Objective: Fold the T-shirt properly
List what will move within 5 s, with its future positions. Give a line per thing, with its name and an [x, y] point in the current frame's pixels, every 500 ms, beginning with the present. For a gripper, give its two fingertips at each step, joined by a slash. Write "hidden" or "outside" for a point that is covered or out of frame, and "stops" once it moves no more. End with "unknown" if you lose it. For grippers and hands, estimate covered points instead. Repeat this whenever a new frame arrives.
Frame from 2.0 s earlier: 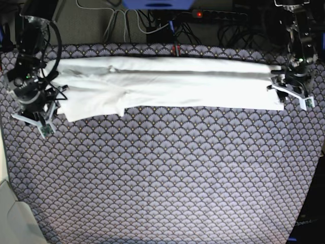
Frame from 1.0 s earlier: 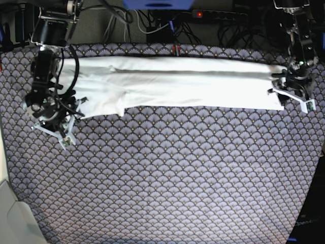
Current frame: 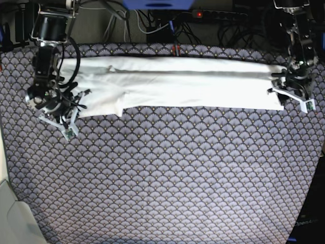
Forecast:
robot's right gripper: [77, 113]/[76, 113] [67, 108]/[67, 109] [63, 119]/[54, 124] [74, 111]/[60, 118] [77, 110]/[64, 117] [79, 110]/[67, 116] [79, 112]/[78, 113] [67, 112]/[66, 112] [69, 116]/[56, 122] [69, 112]/[53, 118] [72, 111]/[57, 116]

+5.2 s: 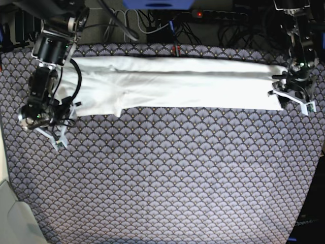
robot's left gripper: [294, 102]/[281, 107] [295, 103]/[281, 107] [294, 103]/[281, 107] [295, 106]/[281, 111] [297, 105]/[283, 109] [298, 105]/[283, 110] [297, 97]/[280, 101] [292, 95]/[275, 99] [284, 93]/[268, 98] [285, 91]/[268, 96] [278, 92]/[271, 94]
robot's right gripper: [73, 110]/[57, 115] [70, 113]/[69, 114] [57, 113]/[56, 113] [55, 98]/[54, 99] [52, 91]/[51, 92] [56, 84]/[55, 84] [57, 84]/[56, 85] stops

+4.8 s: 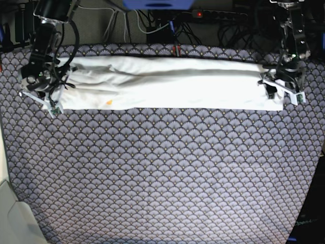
white T-shirt: [162, 84] [162, 84] [146, 84] [135, 84] [128, 84] stops
robot's left gripper: [285, 91]/[268, 95] [275, 94]/[273, 94] [221, 104]/[218, 104] [170, 100]/[167, 99] [139, 100]/[136, 99] [149, 100]/[129, 92] [176, 104]/[173, 103] [197, 91]/[197, 91] [197, 92]/[197, 92] [197, 92]/[197, 92] [202, 91]/[202, 91]
robot's right gripper: [59, 85]/[58, 85] [59, 85]/[58, 86] [59, 86]/[58, 86] [59, 87]/[58, 88] [59, 87]/[58, 87] [60, 86]/[55, 88] [64, 92]/[52, 96] [54, 91]/[41, 96] [63, 89]/[46, 95] [61, 91]/[44, 94] [63, 87]/[47, 91]

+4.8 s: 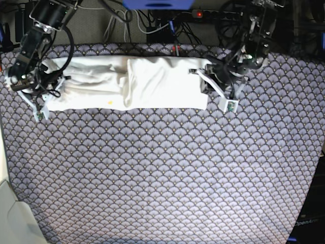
white T-shirt: [128, 83] [129, 83] [130, 83] [134, 84] [146, 85] [159, 86] [165, 87] [167, 88] [170, 88] [174, 88] [175, 87]
robot's left gripper: [201, 91]/[200, 91] [202, 94]/[202, 94] [202, 95]/[202, 95] [233, 98]/[233, 98] [266, 94]/[266, 94] [281, 92]/[281, 92] [283, 92]/[282, 92] [282, 88]/[282, 88] stops
robot's right gripper: [62, 88]/[45, 91] [68, 89]/[53, 91] [67, 89]/[65, 90] [78, 97]/[75, 99] [111, 100]/[109, 102] [141, 97]/[139, 99] [179, 94]/[176, 96] [188, 97]/[185, 99] [192, 94]/[190, 96] [198, 92]/[195, 93] [201, 88]/[199, 90]

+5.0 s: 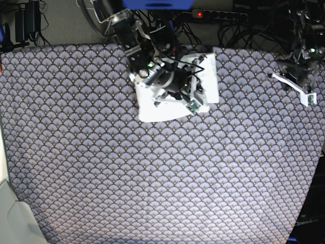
white T-shirt: [175, 87] [174, 87] [174, 87] [174, 87] [174, 86] [174, 86] [173, 86] [174, 86] [175, 86] [172, 88] [156, 89]
robot's left gripper: [282, 89]/[282, 89] [282, 88]/[281, 88] [281, 84]/[281, 84] [281, 83]/[281, 83] [268, 83]/[268, 83] [265, 81]/[264, 81] [263, 73]/[263, 73] [257, 74]/[257, 74] [235, 74]/[235, 74] [213, 82]/[212, 82] [193, 112]/[192, 112]
robot's right gripper: [201, 88]/[199, 90] [226, 65]/[219, 75] [235, 80]/[228, 92] [201, 120]/[200, 121] [188, 88]/[188, 88] [211, 73]/[210, 74] [203, 91]/[202, 92] [204, 88]/[203, 88] [205, 103]/[204, 104] [154, 100]/[154, 101] [109, 98]/[108, 99]

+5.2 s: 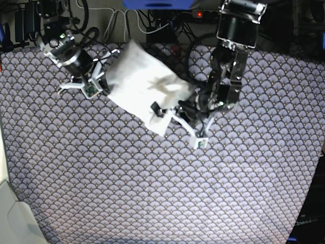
white T-shirt: [146, 89] [146, 89] [144, 91] [136, 100] [136, 104] stops
robot's left gripper: [173, 120]/[173, 120] [223, 95]/[223, 95] [180, 87]/[180, 87] [163, 122]/[163, 122] [185, 140]/[185, 140] [255, 119]/[255, 119] [270, 89]/[270, 89] [270, 85]/[270, 85] [269, 80]/[269, 80] [270, 76]/[270, 76] [269, 81]/[269, 81]
robot's right gripper: [109, 93]/[108, 93] [101, 104]/[100, 105] [88, 103]/[87, 103] [101, 81]/[100, 82] [103, 77]/[103, 77] [96, 108]/[95, 108] [138, 124]/[137, 125] [159, 126]/[158, 127] [164, 141]/[163, 141] [152, 148]/[152, 149] [141, 111]/[141, 112]

